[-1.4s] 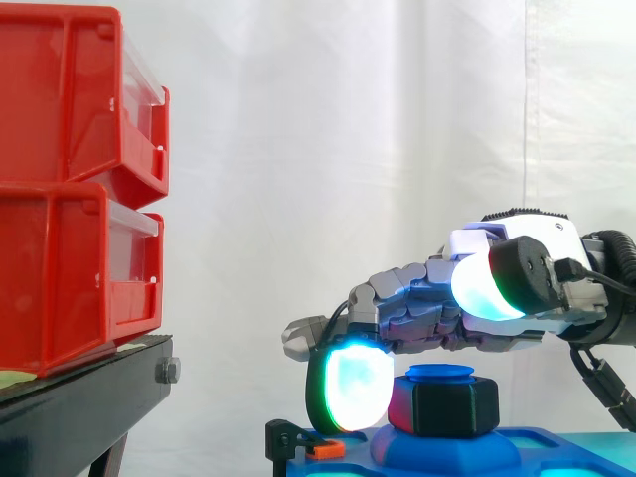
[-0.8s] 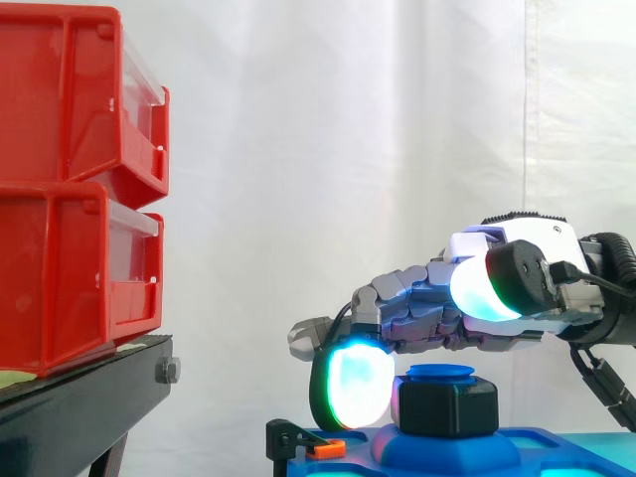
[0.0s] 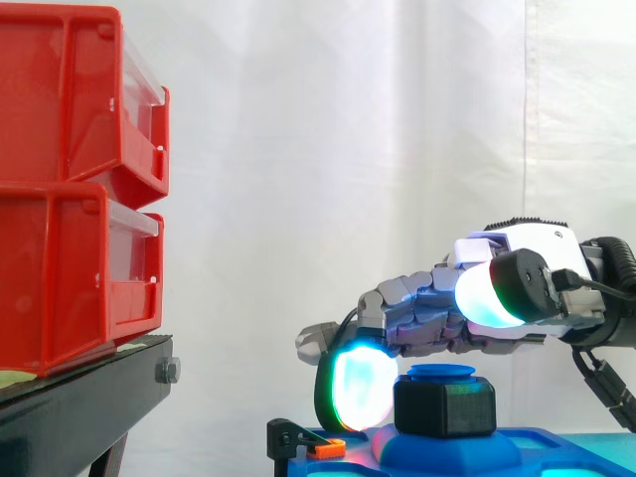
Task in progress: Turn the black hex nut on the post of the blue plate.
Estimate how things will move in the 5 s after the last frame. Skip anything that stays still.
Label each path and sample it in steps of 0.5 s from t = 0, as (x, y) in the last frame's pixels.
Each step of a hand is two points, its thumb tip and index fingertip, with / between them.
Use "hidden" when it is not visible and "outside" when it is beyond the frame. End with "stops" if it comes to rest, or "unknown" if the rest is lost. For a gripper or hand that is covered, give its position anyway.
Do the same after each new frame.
five-fingered robot hand: (474, 295)/(371, 401) (480, 303)/(371, 403) (493, 355)/(370, 398) (499, 366)/(374, 397) (518, 388)/(375, 397) (523, 404)/(374, 395) (522, 406)/(369, 388) (528, 323)/(342, 333) (545, 199)/(358, 226) (621, 177)/(466, 218) (634, 249)/(544, 267)

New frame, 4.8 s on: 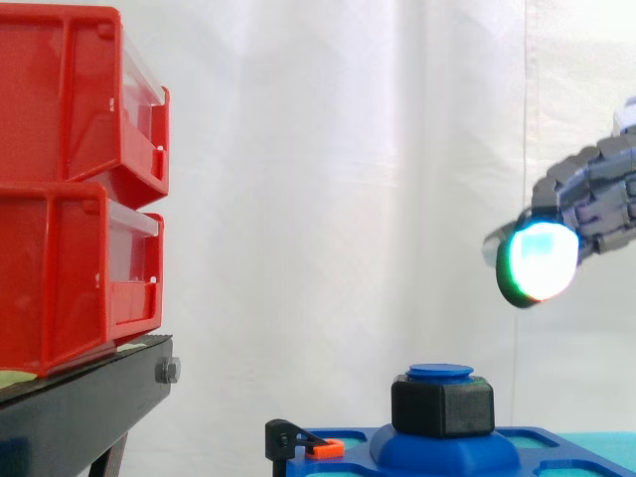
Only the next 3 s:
five-fingered robot hand: (634, 250)/(543, 274) (634, 245)/(547, 254) (634, 231)/(542, 235) stops

